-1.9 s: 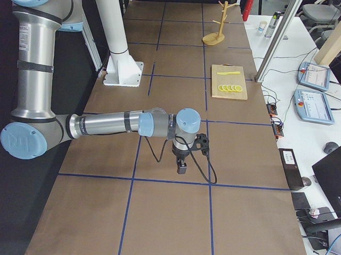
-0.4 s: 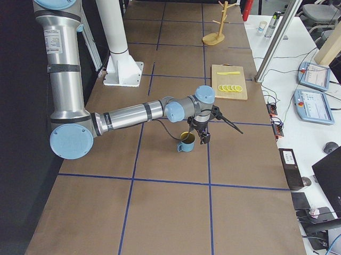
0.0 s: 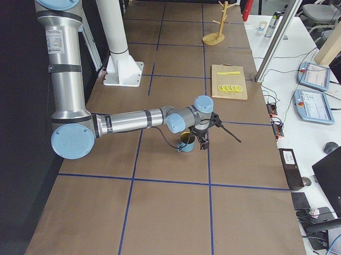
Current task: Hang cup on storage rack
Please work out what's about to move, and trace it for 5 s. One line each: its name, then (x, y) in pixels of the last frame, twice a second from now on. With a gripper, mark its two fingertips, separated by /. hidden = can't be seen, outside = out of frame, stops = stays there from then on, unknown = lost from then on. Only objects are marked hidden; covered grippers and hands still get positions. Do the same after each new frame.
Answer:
blue mug with yellow interior: (186, 142) (186, 142) (187, 142) (188, 140) (189, 126) (189, 110) (186, 92) (183, 75) (181, 74) stops
robot's right gripper: (192, 137)/(201, 149) (189, 139)/(197, 151) (191, 143)/(194, 147) (193, 144)/(193, 144) (193, 134)/(193, 134) (189, 110)/(189, 110) (187, 90)/(187, 90) (180, 77)/(179, 77) (177, 73)/(177, 73) (176, 74)/(176, 74) (179, 70)/(174, 75)

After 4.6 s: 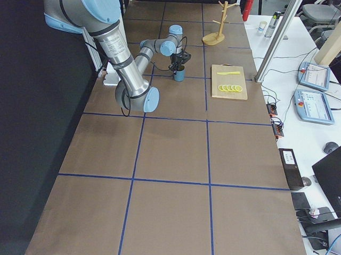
robot's left gripper: (189, 0)/(188, 4) (189, 0)/(188, 4) (189, 0)/(188, 4) outside/(189, 4) outside/(189, 4) outside/(192, 3) outside/(195, 4) (196, 8)/(193, 12) (193, 21)/(188, 24) (190, 38)/(183, 42) (184, 52)/(176, 56)
robot's right gripper: (176, 74)/(175, 75) (181, 68)/(175, 74) (190, 68)/(186, 77) (199, 93)/(199, 105) (195, 129)/(199, 144) (177, 154)/(181, 171) (175, 156)/(178, 174) stops

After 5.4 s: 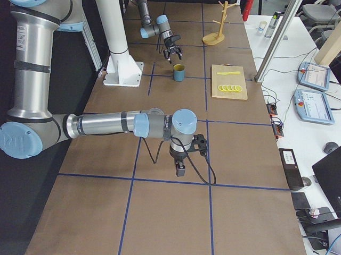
blue mug with yellow interior: (179, 73) (179, 73) (179, 73) (179, 73) (180, 71) (182, 69) (184, 66) (194, 57) (205, 47) (210, 37) (215, 27)
robot's left gripper: (180, 63)/(172, 66) (178, 69)/(169, 73) (178, 71)/(169, 75) (180, 71)/(171, 75) (178, 74)/(174, 75) (177, 73)/(175, 74) (179, 69)/(177, 69) (186, 64)/(185, 64) (200, 48)/(202, 47) (212, 32)/(214, 30) (215, 27)/(217, 25)

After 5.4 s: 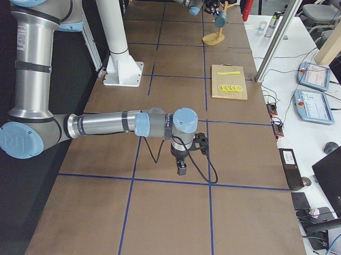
robot's left gripper: (215, 21)/(217, 19) (215, 15)/(217, 13) (216, 14)/(218, 13) (216, 16)/(218, 14) (217, 16)/(219, 14) (214, 17)/(222, 10) (214, 16)/(223, 8) (211, 12)/(220, 3) (205, 12)/(212, 4) (207, 10)/(210, 5) (211, 8)/(211, 5)

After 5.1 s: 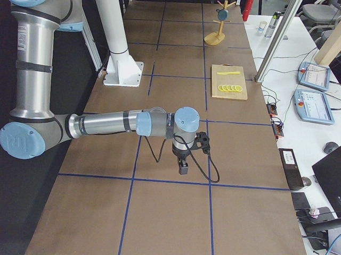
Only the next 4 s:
robot's left gripper: (212, 8)/(212, 6) (216, 7)/(213, 9) (214, 5)/(210, 9) (208, 2)/(206, 6) outside/(196, 3) outside/(188, 1) stops

